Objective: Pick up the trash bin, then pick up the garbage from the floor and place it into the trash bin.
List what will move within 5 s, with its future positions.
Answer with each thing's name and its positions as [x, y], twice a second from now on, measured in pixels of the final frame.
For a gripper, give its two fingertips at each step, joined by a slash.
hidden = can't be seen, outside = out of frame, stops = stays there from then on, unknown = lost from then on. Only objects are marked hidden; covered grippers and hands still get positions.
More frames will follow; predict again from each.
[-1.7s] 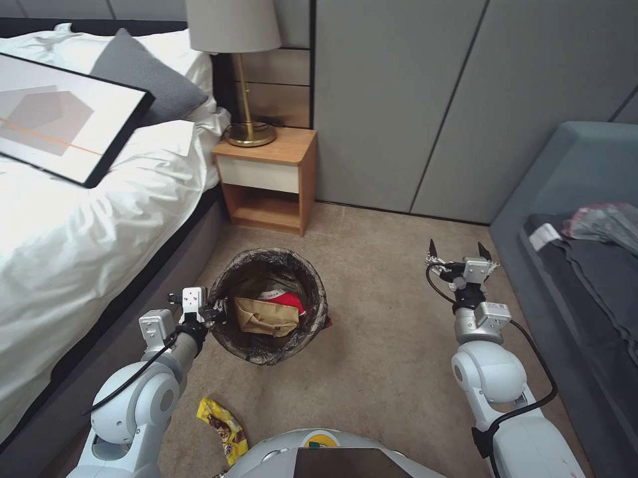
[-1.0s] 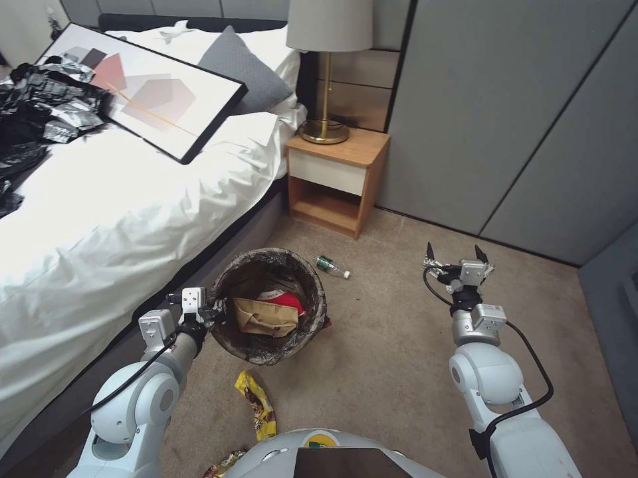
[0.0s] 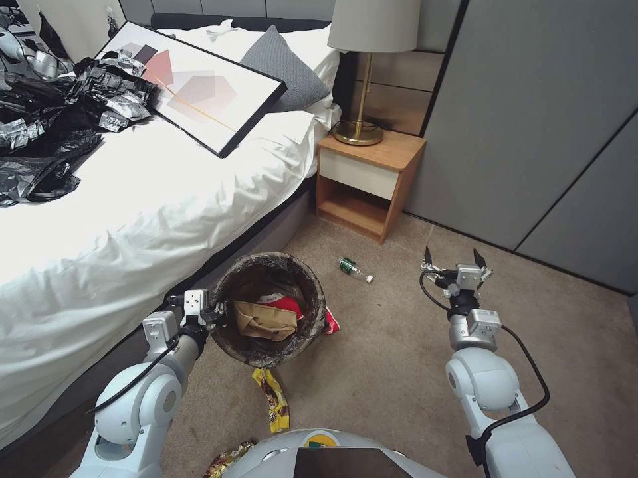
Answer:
clear plastic bottle with green label: [354, 269] [354, 269] [354, 269] [354, 269] [354, 272] [357, 278] [357, 282] stops
crushed red and white paper cup: [321, 317] [321, 317] [321, 317] [321, 317] [321, 321] [323, 328] [323, 334] stops
robot's right gripper: [477, 249]/[431, 245] [479, 253]/[432, 249] [477, 252]/[430, 249] [475, 252]/[429, 248] [475, 252]/[429, 249] [474, 252]/[428, 249] [474, 253]/[428, 250] [475, 249]/[428, 247] [399, 226]/[368, 234] [378, 245]/[352, 254] [384, 259]/[359, 269]

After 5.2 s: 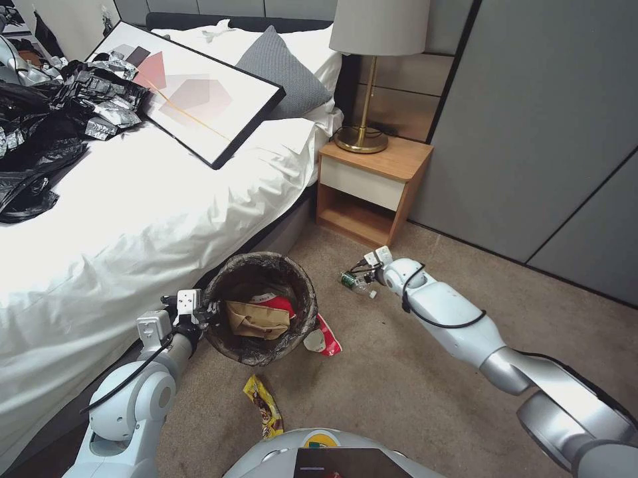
clear plastic bottle with green label: [357, 284] [357, 284] [357, 284] [357, 284] [357, 284] [357, 284] [357, 284] [357, 284] [357, 284] [358, 283] [370, 272]
robot's right gripper: [385, 263]/[360, 273] [359, 263]/[336, 274] [367, 266]/[344, 277] [369, 266]/[347, 277] [370, 266]/[349, 278] [367, 265]/[346, 277] [364, 264]/[343, 276] [365, 265]/[343, 278] [351, 272]/[340, 279] [351, 278]/[348, 280] [362, 264]/[358, 266]

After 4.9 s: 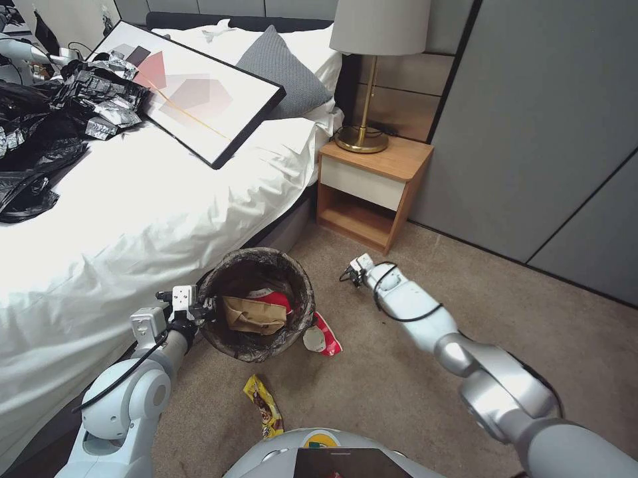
clear plastic bottle with green label: [364, 281] [396, 237] [336, 190] [268, 234] [259, 273] [264, 294] [267, 302] stops
crushed red and white paper cup: [323, 337] [323, 337] [323, 337] [323, 337] [323, 337] [323, 337] [323, 337] [323, 337] [325, 337] [332, 337] [346, 340]
yellow snack wrapper: [265, 407] [265, 407] [265, 407] [265, 407] [265, 407] [265, 407] [265, 407] [265, 407] [266, 407] [272, 405] [284, 401]
robot's right gripper: [358, 269]/[354, 272] [396, 217]/[391, 219] [354, 148]/[347, 151] [252, 232]/[247, 238] [253, 260]/[249, 266] [257, 255]/[238, 270] [272, 228]/[240, 250] [420, 152]/[381, 156] [459, 244]/[416, 245] [418, 256]/[383, 259] [416, 258]/[380, 260]

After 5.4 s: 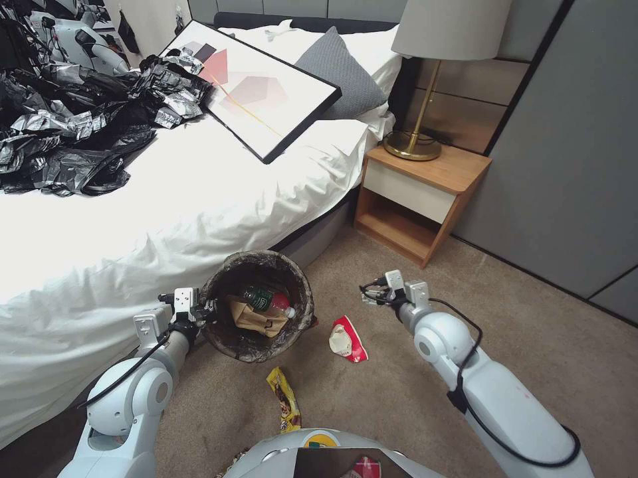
crushed red and white paper cup: [348, 340] [348, 340] [347, 340] [346, 340] [353, 340] [368, 312] [380, 244] [310, 212] [283, 235] [272, 270] [264, 315]
robot's right gripper: [390, 279]/[359, 286] [364, 315]/[337, 322] [355, 328]/[329, 337] [343, 333]/[327, 340] [341, 339]/[338, 340] [365, 316]/[365, 316] [375, 228]/[375, 228] [309, 192]/[309, 192] [242, 263]/[242, 263] [250, 280]/[247, 283] [258, 268]/[239, 286]

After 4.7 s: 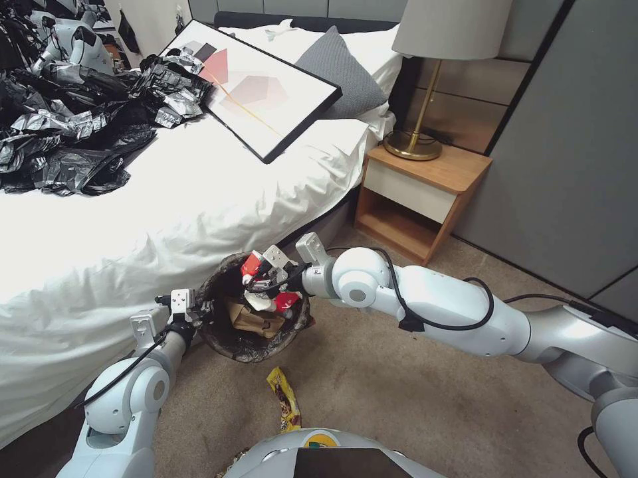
clear plastic bottle with green label: [263, 301] [263, 300] [263, 300] [265, 301] [267, 302] [268, 303] [269, 303] [270, 308] [269, 314] hidden hidden
crushed red and white paper cup: [267, 284] [264, 315] [264, 315] [266, 315] [267, 316] [269, 316] [269, 316] [269, 322] [267, 328] [265, 325] [265, 321]
yellow snack wrapper: [285, 400] [285, 400] [285, 400] [286, 400] [288, 399] [296, 398] [309, 395] [321, 395] [334, 396] [335, 392] [332, 345]
robot's right gripper: [252, 275]/[243, 284] [260, 261]/[236, 283] [317, 163]/[280, 177] [481, 185]/[432, 190] [483, 240]/[437, 237] [473, 244]/[429, 240] [470, 243]/[426, 240] [469, 243]/[426, 240] [468, 243]/[425, 239] [465, 247]/[422, 244] [463, 248]/[420, 245]

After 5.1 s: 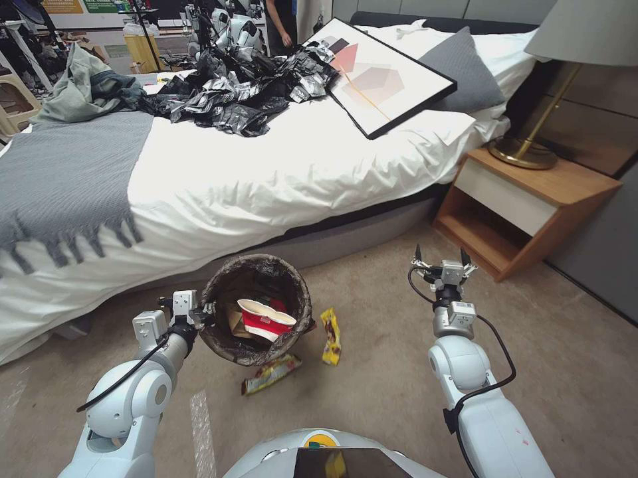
yellow snack wrapper: [331, 336] [329, 326] [329, 325] [329, 325] [329, 325] [329, 325] [329, 325] [329, 325] [330, 324] [330, 323] [326, 320]
robot's right gripper: [463, 247]/[421, 243] [462, 248]/[419, 245] [430, 246]/[392, 248] [406, 260]/[372, 264] [355, 276]/[328, 281] [346, 287]/[320, 290] [352, 310]/[326, 313] [349, 318]/[323, 321] [344, 321]/[323, 325] [335, 320]/[329, 321] [328, 314]/[328, 314]

